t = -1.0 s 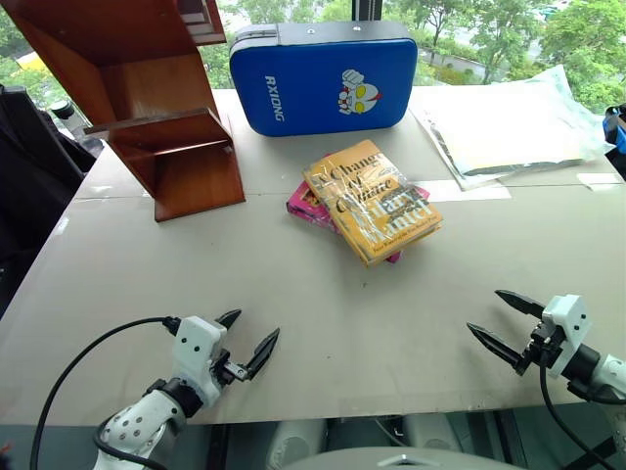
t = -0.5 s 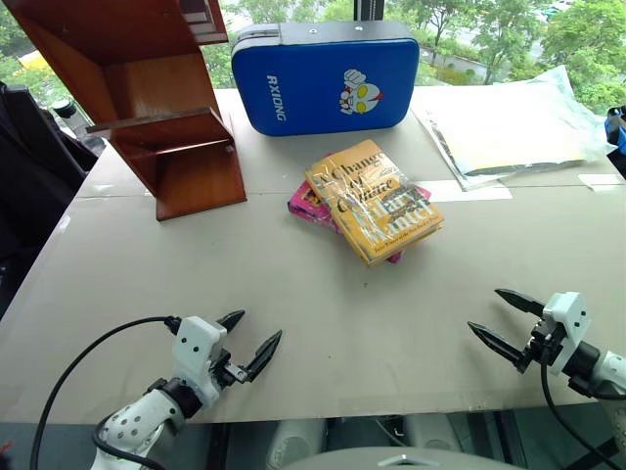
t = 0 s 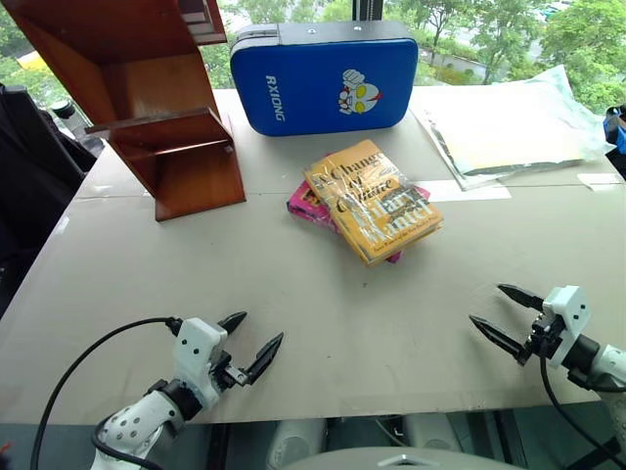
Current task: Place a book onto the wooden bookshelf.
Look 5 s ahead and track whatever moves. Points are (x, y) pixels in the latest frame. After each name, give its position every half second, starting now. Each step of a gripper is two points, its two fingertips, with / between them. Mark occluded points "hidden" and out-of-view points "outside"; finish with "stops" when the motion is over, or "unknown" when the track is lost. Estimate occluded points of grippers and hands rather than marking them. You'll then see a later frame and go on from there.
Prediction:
yellow hardcover book: (371, 200) (364, 200) (355, 200) (346, 205) (335, 211) (331, 215) (344, 213) (345, 198) (313, 122) (227, 57) (149, 92)
left gripper: (246, 312)/(284, 332) (242, 274)/(276, 300) (231, 228)/(263, 258) (243, 244)/(275, 266) (260, 261)/(290, 273) (295, 275)/(316, 270) (329, 249)/(336, 234) (336, 237)/(344, 224) (295, 169)/(303, 165) (147, 65)/(156, 82) (80, 86)/(90, 108)
right gripper: (468, 315)/(497, 286) (443, 239)/(466, 218) (411, 173)/(421, 159) (399, 172)/(409, 158) (397, 165)/(408, 151) (413, 196)/(432, 169) (440, 274)/(459, 230) (443, 273)/(467, 229) (447, 235)/(471, 192) (435, 168)/(457, 129) (424, 155)/(451, 117)

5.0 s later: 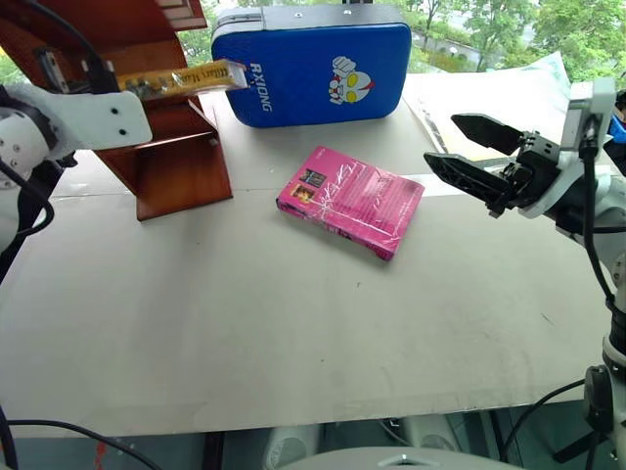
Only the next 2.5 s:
yellow hardcover book: (149, 92) (125, 104) (130, 101) (141, 102) (151, 103) (158, 104)
left gripper: (80, 86)/(90, 108) (55, 97)/(65, 119) (65, 93)/(83, 137) (140, 157)/(166, 191) (215, 220)/(249, 244) (258, 266)/(296, 281)
right gripper: (424, 155)/(451, 117) (425, 155)/(454, 119) (424, 158)/(454, 121) (435, 207)/(466, 174) (446, 256)/(479, 227) (456, 302)/(489, 274)

